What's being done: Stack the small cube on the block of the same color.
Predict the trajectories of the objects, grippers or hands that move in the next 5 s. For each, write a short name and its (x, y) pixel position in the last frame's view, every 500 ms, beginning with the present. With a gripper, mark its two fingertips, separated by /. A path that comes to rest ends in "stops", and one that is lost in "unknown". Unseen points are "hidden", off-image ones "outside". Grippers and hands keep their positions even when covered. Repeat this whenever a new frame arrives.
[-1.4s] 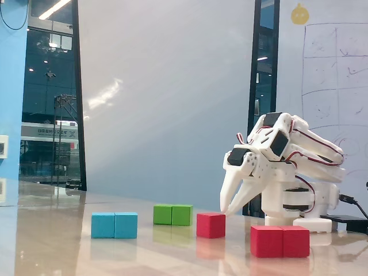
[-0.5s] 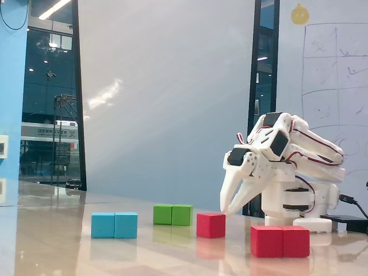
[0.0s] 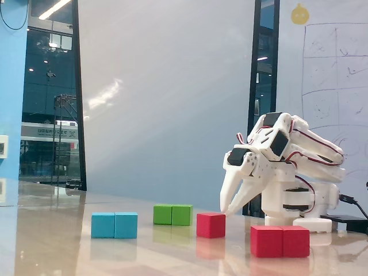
gripper: (227, 215)/(227, 215) (227, 215)/(227, 215) (227, 215)/(227, 215) (227, 215)/(227, 215) (223, 184)/(223, 184) (196, 161)/(196, 161) (215, 189)/(215, 189) (215, 191)/(215, 191) (219, 197)/(191, 201) (227, 214)/(188, 225) (222, 227)/(183, 238)

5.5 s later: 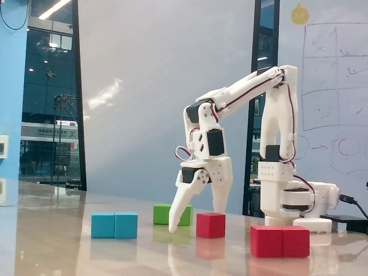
small red cube: (211, 225) (211, 225) (211, 225) (211, 222) (202, 210) (190, 181) (237, 182) (284, 182) (280, 191) (277, 199) (274, 202)
gripper: (216, 227)/(175, 236) (219, 227)/(178, 237) (219, 230)/(190, 237) (219, 230)/(204, 234) (210, 221)/(194, 222) (187, 190)/(172, 184) (251, 192)/(244, 187) (285, 195)/(283, 194) (285, 195)/(283, 194) (285, 212)/(283, 214) (277, 214)/(273, 217)

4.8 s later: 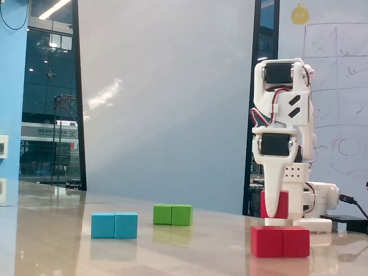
small red cube: (274, 204) (273, 199) (273, 196) (273, 201) (273, 207) (273, 209) (273, 212) stops
gripper: (277, 214)/(273, 217) (275, 208)/(271, 208) (275, 208)/(271, 208) (275, 216)/(271, 218) (275, 218)/(271, 220) (275, 218)/(271, 220) (275, 218)/(270, 221) (263, 217)/(254, 220) (204, 211)/(182, 212) (189, 209)/(164, 209) (193, 201)/(168, 200)

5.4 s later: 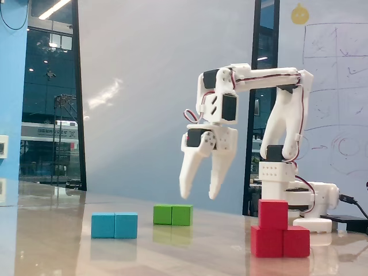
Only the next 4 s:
gripper: (210, 200)/(187, 199) (219, 207)/(218, 207) (224, 213)/(224, 213) (220, 212)/(220, 212) (222, 208)/(222, 208) (226, 211)/(226, 211) stops

